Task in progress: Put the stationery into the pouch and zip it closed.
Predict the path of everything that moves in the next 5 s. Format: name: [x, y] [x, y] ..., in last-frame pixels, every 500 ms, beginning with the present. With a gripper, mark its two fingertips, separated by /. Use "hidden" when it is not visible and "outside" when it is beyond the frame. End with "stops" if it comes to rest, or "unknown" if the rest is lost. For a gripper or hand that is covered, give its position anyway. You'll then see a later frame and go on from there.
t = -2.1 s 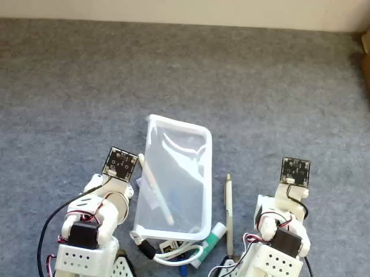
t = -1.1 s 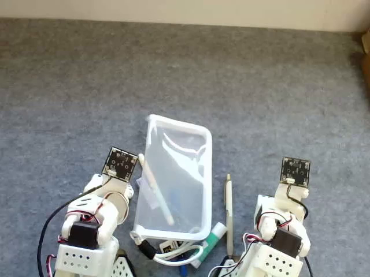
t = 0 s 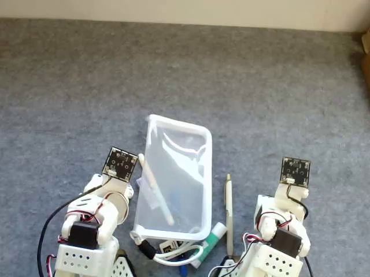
clear zip pouch: [175, 179] [175, 179] [175, 179] [175, 179] [175, 179] [175, 179] [175, 179] [175, 179] [175, 179] [176, 176] [179, 163]
left gripper: [115, 192]/[121, 193] [114, 198]/[120, 199] [96, 197]/[101, 198] [87, 194]/[92, 194] [86, 194]/[92, 194] [84, 195]/[90, 195] [83, 195]/[89, 195] [83, 195]/[89, 195] [83, 195]/[89, 195] [82, 195]/[88, 195] [79, 196]/[84, 195]
right gripper: [270, 205]/[276, 207] [256, 199]/[262, 199] [239, 190]/[245, 189] [230, 185]/[235, 182] [216, 187]/[220, 184] [203, 196]/[207, 191] [192, 207]/[199, 198] [180, 220]/[191, 206] [173, 232]/[185, 216] [176, 235]/[184, 223] [182, 217]/[190, 207]

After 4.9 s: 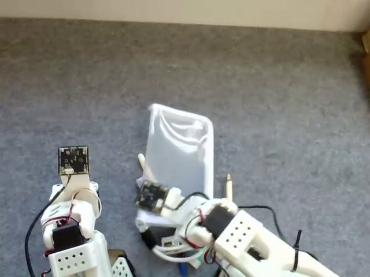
clear zip pouch: [178, 168] [182, 148] [184, 140] stops
right gripper: [180, 223]/[187, 212] [188, 201]/[196, 192] [175, 202]/[185, 190] [157, 212]/[171, 195] [145, 212]/[164, 193] [145, 212]/[165, 194] [147, 212]/[166, 196] [148, 210]/[165, 197] [149, 208]/[161, 199] [151, 205]/[157, 200] [153, 205]/[159, 200]

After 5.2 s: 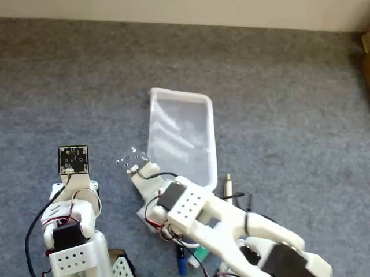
clear zip pouch: [182, 141] [188, 128] [191, 127] [193, 125] [196, 123] [199, 129] [202, 133] stops
left gripper: [79, 194]/[84, 194] [76, 189]/[82, 189] [84, 180]/[105, 181] [92, 170]/[128, 173] [101, 161]/[150, 166] [90, 161]/[140, 161] [83, 162]/[133, 159] [83, 162]/[133, 160] [82, 162]/[131, 159] [78, 162]/[128, 158] [79, 162]/[128, 159]
right gripper: [154, 205]/[160, 200] [158, 186]/[164, 181] [162, 184]/[168, 178] [166, 181]/[172, 175] [169, 178]/[176, 173] [179, 187]/[185, 182] [186, 193]/[195, 186] [178, 190]/[192, 180] [172, 189]/[188, 177] [174, 194]/[189, 182] [179, 192]/[192, 182]

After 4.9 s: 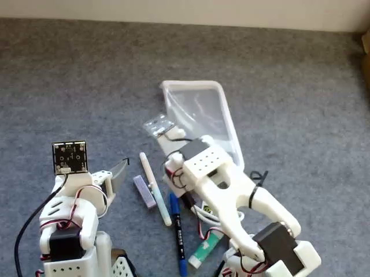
clear zip pouch: [202, 133] [202, 133] [202, 133] [201, 133] [201, 133] [200, 133] [199, 130] [198, 130] [198, 130] [197, 129] [195, 126]
beige ballpoint pen: hidden hidden hidden [231, 215] hidden hidden [242, 212] hidden [242, 212] hidden hidden
right gripper: [179, 192]/[193, 182] [178, 191]/[192, 181] [178, 191]/[191, 181] [180, 190]/[192, 181] [185, 189]/[197, 180] [190, 188]/[202, 180] [199, 202]/[212, 194] [208, 195]/[222, 189] [209, 195]/[222, 190] [201, 194]/[211, 189] [192, 173]/[200, 168]

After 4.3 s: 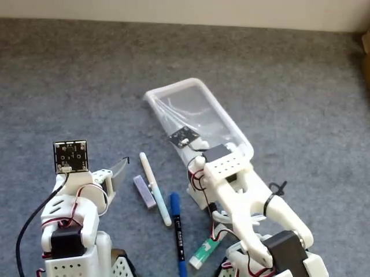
clear zip pouch: [198, 130] [196, 127] [194, 125] [192, 123] [191, 125] [190, 130] [190, 129] [188, 129] [178, 127] [164, 128] [159, 125]
left gripper: [80, 161]/[128, 158] [81, 158]/[131, 155] [83, 154]/[133, 152] [87, 151]/[139, 150] [97, 147]/[154, 150] [103, 143]/[156, 147] [111, 146]/[164, 153] [111, 151]/[159, 156] [114, 150]/[141, 151] [109, 148]/[118, 147] [108, 147]/[114, 146]
right gripper: [205, 203]/[216, 197] [196, 182]/[204, 176] [186, 161]/[193, 156] [178, 144]/[184, 139] [176, 148]/[182, 143] [172, 163]/[179, 158] [172, 163]/[179, 158] [172, 163]/[178, 158] [171, 163]/[177, 158] [176, 162]/[182, 157] [191, 152]/[198, 148]

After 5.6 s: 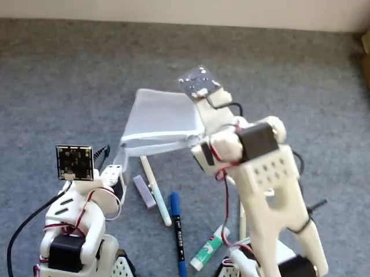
clear zip pouch: [165, 123] [182, 134] [181, 136] [172, 137] [159, 139] [140, 136] [125, 136] [122, 138] stops
beige ballpoint pen: [243, 211] [243, 211] [243, 211] [243, 211] [243, 211] [243, 211] [243, 211] [243, 211] [243, 211] [242, 207] [241, 197]
left gripper: [108, 146]/[124, 145] [107, 149]/[142, 151] [112, 148]/[144, 155] [113, 149]/[129, 155] [111, 151]/[118, 154] [96, 146]/[101, 148] [79, 145]/[84, 146] [76, 149]/[82, 150] stops
right gripper: [205, 148]/[212, 144] [199, 174]/[205, 169] [193, 177]/[199, 172] [197, 174]/[209, 166] [208, 168]/[228, 158] [225, 162]/[250, 155] [233, 176]/[257, 170] [235, 182]/[258, 179] [238, 190]/[256, 189] [239, 189]/[250, 189] [240, 175]/[248, 175]

